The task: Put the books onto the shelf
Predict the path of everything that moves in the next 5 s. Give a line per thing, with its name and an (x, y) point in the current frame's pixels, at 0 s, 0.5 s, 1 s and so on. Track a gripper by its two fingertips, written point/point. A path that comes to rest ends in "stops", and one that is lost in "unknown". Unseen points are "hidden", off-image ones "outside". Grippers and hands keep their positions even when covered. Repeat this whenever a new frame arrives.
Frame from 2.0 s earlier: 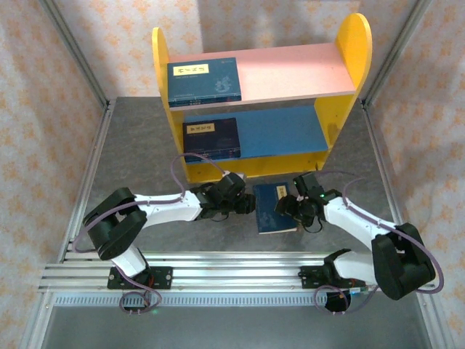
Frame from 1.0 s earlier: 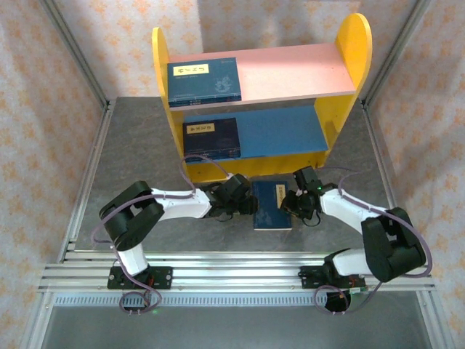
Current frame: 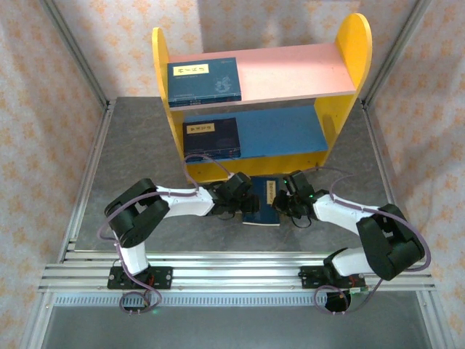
blue book with yellow label: (262, 201) (263, 198) (266, 195) (268, 171) (254, 105) (249, 77) (245, 48) (240, 31) (234, 34) (240, 39) (250, 49)
robot's left gripper: (246, 205)/(257, 205) (251, 203)/(256, 203) (256, 202)/(257, 202) (260, 184)/(262, 185) (234, 113)/(236, 113) (231, 57)/(233, 57) (236, 43)/(238, 43) (237, 50)/(239, 50) (231, 50)/(233, 50) (193, 52)/(212, 47) (159, 54)/(177, 50)
robot's right gripper: (274, 207)/(277, 209) (272, 206)/(277, 209) (269, 204)/(284, 209) (304, 159)/(319, 167) (314, 131)/(328, 138) (304, 92)/(315, 101) (269, 62)/(279, 72) (254, 53)/(261, 62) (257, 52)/(257, 53) (266, 59)/(267, 59) (277, 67)/(278, 68)

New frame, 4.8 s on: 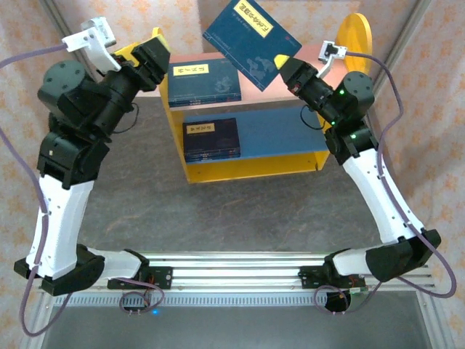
blue book with yellow label: (252, 41) (247, 61) (241, 67) (237, 68) (234, 76) (231, 78) (215, 69) (209, 61) (206, 55) (201, 51) (203, 54)
robot's left gripper: (142, 44)/(162, 38) (181, 75)/(199, 72) (188, 79)/(205, 77) (191, 79)/(206, 78) (196, 75)/(205, 74) (198, 74)/(200, 74) (180, 67)/(181, 67) (176, 62)/(177, 61) (174, 59)/(175, 58) (168, 56)/(169, 55) (134, 64)/(148, 61)
robot's right gripper: (277, 59)/(278, 60) (274, 79)/(275, 79) (270, 80)/(271, 80) (266, 79)/(266, 80) (261, 87)/(261, 87) (259, 88)/(260, 89) (261, 84)/(265, 85) (248, 69)/(254, 72) (234, 70)/(240, 74) (234, 62)/(234, 62) (238, 63)/(238, 64)

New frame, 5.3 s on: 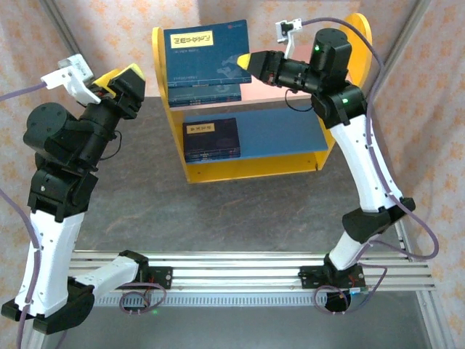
blue book with yellow label: (207, 55) (204, 60) (201, 64) (201, 66) (202, 67) (202, 69) (203, 71) (203, 72) stops
robot's left gripper: (121, 70)/(136, 66) (125, 76)/(141, 72) (125, 77)/(141, 72) (126, 78)/(142, 74) (126, 78)/(142, 73) (125, 78)/(141, 73) (125, 78)/(141, 73) (125, 78)/(141, 73) (121, 78)/(138, 74) stops
robot's right gripper: (240, 62)/(240, 62) (233, 66)/(233, 66) (230, 69)/(230, 69) (231, 72)/(231, 72) (230, 73)/(230, 73) (230, 75)/(230, 75) (227, 72)/(231, 74) (228, 72)/(235, 74) (232, 72)/(241, 74) (233, 71)/(242, 73) (236, 72)/(240, 73)

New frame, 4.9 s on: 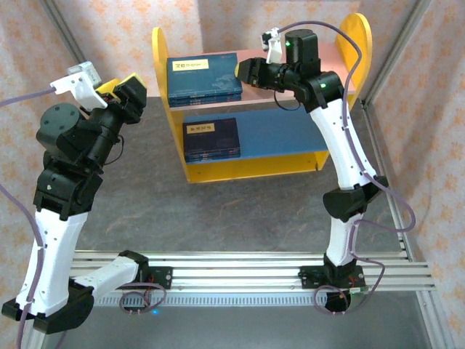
robot's left gripper: (119, 80)/(135, 75) (118, 80)/(134, 76) (118, 80)/(134, 76) (116, 82)/(133, 78) (102, 98)/(132, 91) (104, 116)/(141, 109) (102, 129)/(139, 123) (104, 149)/(139, 143) (107, 161)/(140, 155) (118, 175)/(145, 168) (131, 169)/(156, 164)
robot's right gripper: (236, 72)/(241, 73) (235, 73)/(239, 73) (234, 73)/(238, 74) (232, 74)/(239, 74) (266, 81)/(282, 82) (282, 102)/(308, 103) (276, 103)/(300, 104) (274, 128)/(297, 129) (305, 143)/(333, 150) (323, 155)/(350, 164) (326, 157)/(352, 165)

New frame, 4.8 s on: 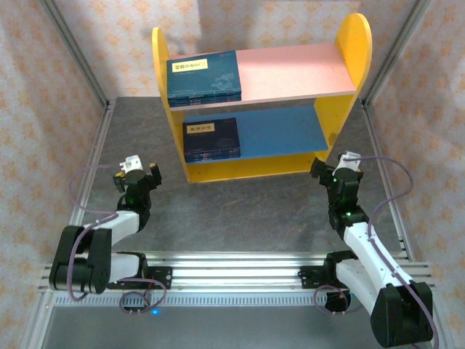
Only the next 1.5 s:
robot's left gripper: (123, 173)/(149, 166) (135, 165)/(160, 161) stops
robot's right gripper: (322, 159)/(349, 166) (322, 161)/(347, 169) (313, 158)/(336, 163) (312, 158)/(336, 163)

